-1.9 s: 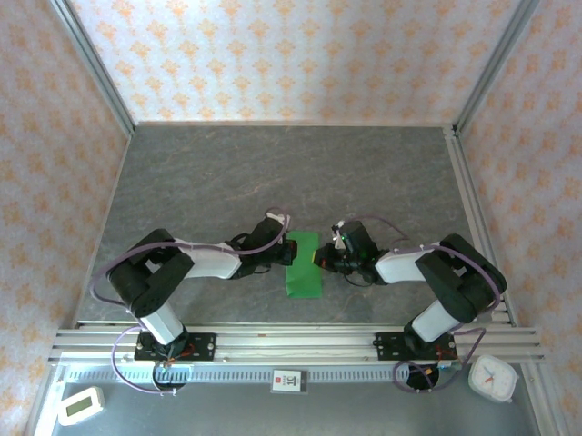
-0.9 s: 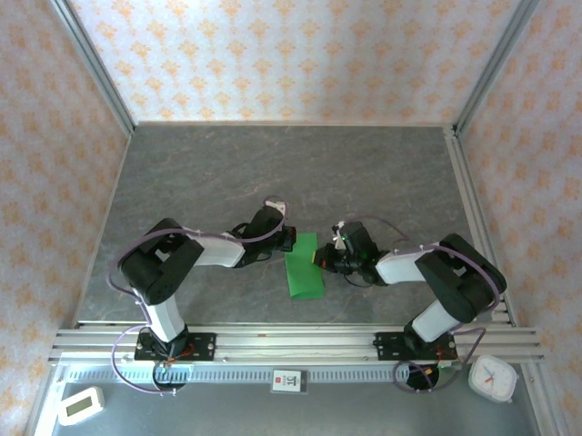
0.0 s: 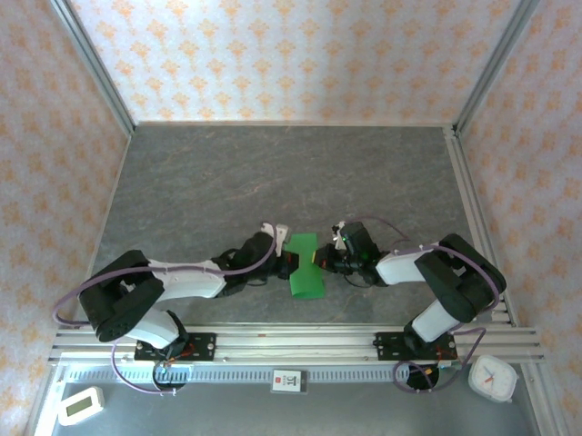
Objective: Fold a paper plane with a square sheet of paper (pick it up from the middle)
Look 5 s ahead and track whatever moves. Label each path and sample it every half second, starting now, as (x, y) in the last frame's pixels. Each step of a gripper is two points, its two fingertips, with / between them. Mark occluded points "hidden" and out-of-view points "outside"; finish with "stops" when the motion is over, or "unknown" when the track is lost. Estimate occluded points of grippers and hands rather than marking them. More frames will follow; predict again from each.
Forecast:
robot's left gripper: (299, 257)/(300, 257) (294, 275)/(295, 275) (300, 278)/(301, 278) (298, 295)/(298, 295) (297, 270)/(298, 270) (296, 249)/(297, 249) (293, 248)/(293, 248) (293, 247)/(293, 247) stops
robot's right gripper: (315, 260)/(315, 260) (315, 260)/(315, 260) (314, 260)/(314, 260) (314, 260)/(314, 260) (314, 260)/(314, 260) (314, 260)/(314, 260) (314, 260)/(314, 260) (315, 257)/(316, 258) (306, 263)/(306, 263) (292, 264)/(292, 264) (290, 272)/(290, 272)

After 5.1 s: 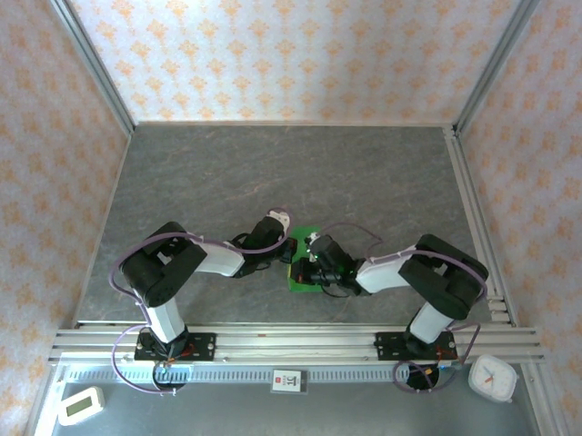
robot's right gripper: (291, 272)/(291, 272) (292, 280)/(292, 280) (303, 288)/(303, 288) (293, 278)/(293, 278) (296, 274)/(296, 274) (291, 273)/(291, 273) (295, 277)/(295, 277) (297, 288)/(297, 288) (299, 286)/(299, 286) (294, 274)/(294, 274) (299, 278)/(299, 278)

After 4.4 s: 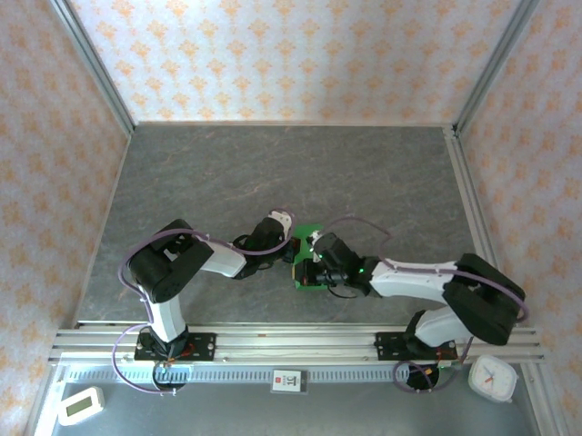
robot's left gripper: (298, 242)/(299, 242) (298, 242)/(298, 242) (296, 236)/(297, 236) (296, 227)/(296, 227) (289, 211)/(289, 211) (284, 207)/(285, 207) (288, 224)/(289, 224) stops
robot's right gripper: (295, 272)/(295, 272) (299, 278)/(299, 278) (296, 276)/(296, 276) (295, 274)/(295, 274) (295, 273)/(295, 273) (295, 273)/(295, 273) (294, 275)/(294, 275) (292, 276)/(292, 276) (292, 276)/(292, 276) (292, 276)/(292, 276) (298, 249)/(298, 249)

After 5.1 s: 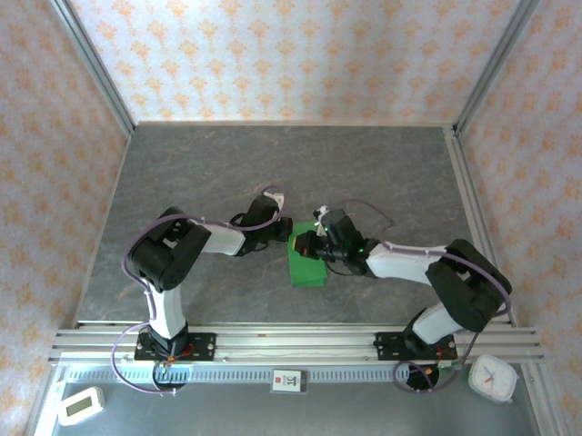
robot's left gripper: (290, 224)/(291, 224) (289, 223)/(289, 223) (289, 223)/(289, 223) (290, 222)/(290, 223) (290, 222)/(291, 223) (291, 223)/(292, 223) (290, 223)/(291, 223) (297, 219)/(298, 219) (301, 246)/(301, 246) stops
robot's right gripper: (295, 244)/(295, 244) (288, 244)/(288, 244) (285, 245)/(285, 245) (286, 251)/(286, 251) (284, 265)/(284, 265) (280, 281)/(280, 281) (297, 282)/(297, 282) (326, 260)/(330, 261) (327, 267)/(333, 270) (323, 270)/(330, 273) (322, 272)/(329, 275)

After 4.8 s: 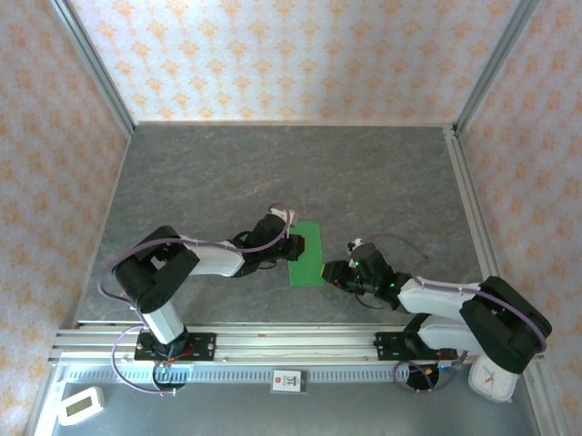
robot's left gripper: (304, 242)/(304, 242) (301, 246)/(301, 246) (301, 246)/(301, 246) (301, 246)/(301, 246) (301, 246)/(301, 246) (301, 246)/(302, 246) (301, 246)/(302, 246) (301, 246)/(301, 246) (301, 246)/(301, 246) (301, 246)/(301, 246) (287, 237)/(295, 239)
robot's right gripper: (323, 272)/(330, 275) (321, 272)/(328, 275) (320, 272)/(326, 274) (314, 267)/(320, 269) (319, 270)/(327, 274) (316, 271)/(322, 272) (303, 262)/(311, 264) (304, 260)/(317, 264) (303, 253)/(315, 258) (306, 255)/(315, 259) (307, 252)/(308, 252)

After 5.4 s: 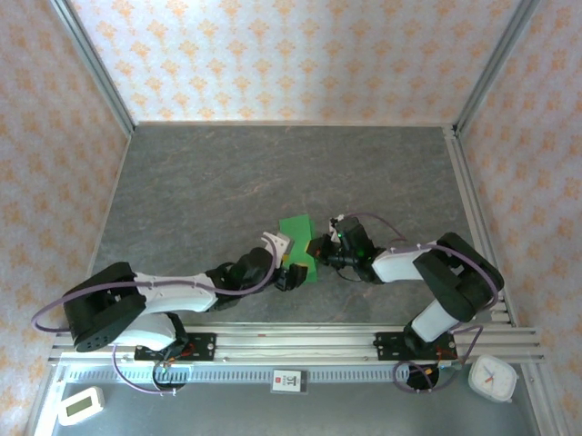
robot's left gripper: (288, 255)/(306, 265) (297, 263)/(316, 278) (309, 266)/(309, 266) (306, 266)/(306, 266) (303, 268)/(304, 269) (293, 261)/(293, 261) (287, 259)/(287, 259) (282, 255)/(282, 255) stops
robot's right gripper: (306, 249)/(307, 249) (307, 248)/(307, 248) (305, 247)/(307, 249) (312, 230)/(318, 233) (302, 237)/(302, 237) stops

